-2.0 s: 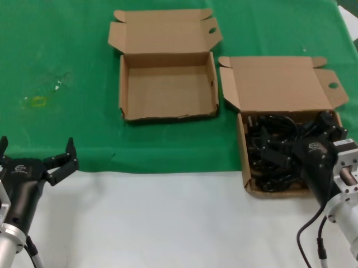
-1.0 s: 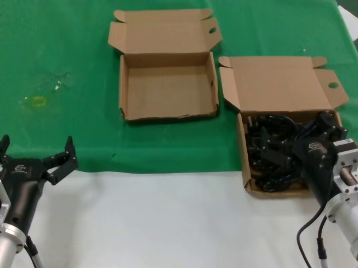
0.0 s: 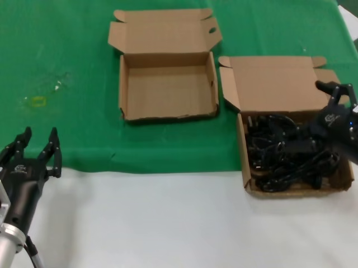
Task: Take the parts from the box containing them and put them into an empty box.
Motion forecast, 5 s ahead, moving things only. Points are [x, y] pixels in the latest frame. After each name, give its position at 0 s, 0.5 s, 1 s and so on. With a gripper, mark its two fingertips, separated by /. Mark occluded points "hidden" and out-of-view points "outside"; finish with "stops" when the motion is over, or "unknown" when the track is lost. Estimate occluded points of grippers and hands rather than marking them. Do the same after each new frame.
bundled black power cord: [287, 135] [287, 135] [287, 135] [287, 135] [287, 135] [287, 136] [286, 137] [283, 134] [282, 126] [261, 102] [219, 79]
robot's left gripper: [25, 134]/[50, 133] [33, 133]/[43, 132] [36, 132]/[41, 132] stops
robot's right gripper: [272, 124]/[317, 85] [288, 159]/[296, 102] [312, 150]/[289, 98] [310, 159]/[275, 115] [306, 158]/[270, 119] [297, 156]/[265, 122] [292, 155]/[269, 131] [279, 146]/[269, 136] [280, 141]/[275, 134] [257, 115]/[254, 108] [216, 86]/[213, 79]

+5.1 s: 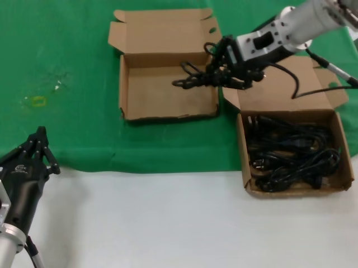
bundled black power cord: [210, 74] [186, 65] [170, 64] [161, 67] [161, 69] [158, 72] [160, 73] [160, 92] [160, 97] stops
robot's left gripper: [36, 132]/[40, 132] [36, 132]/[40, 132] [36, 132]/[40, 132] [36, 132]/[40, 132] [36, 132]/[40, 132] [36, 132]/[40, 132] [36, 132]/[40, 132] [36, 132]/[40, 132] [36, 132]/[41, 132] [34, 133]/[43, 132] [25, 134]/[51, 134]
robot's right gripper: [209, 83]/[206, 76] [187, 75]/[184, 68] [165, 73]/[162, 66] [161, 78]/[159, 71] [160, 80]/[157, 73] [157, 82]/[154, 76] [158, 82]/[155, 73] [161, 86]/[153, 67] [166, 94]/[152, 57] [163, 105]/[148, 58] [137, 132]/[137, 80]

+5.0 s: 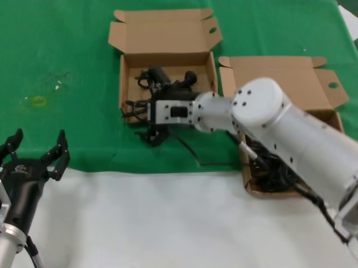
robot's left gripper: [25, 134]/[51, 134] [11, 138]/[62, 137] [4, 141]/[66, 140] stops
robot's right gripper: [137, 132]/[137, 80] [132, 139]/[153, 90] [160, 134]/[197, 97] [213, 130]/[261, 108] [265, 130]/[319, 118] stops

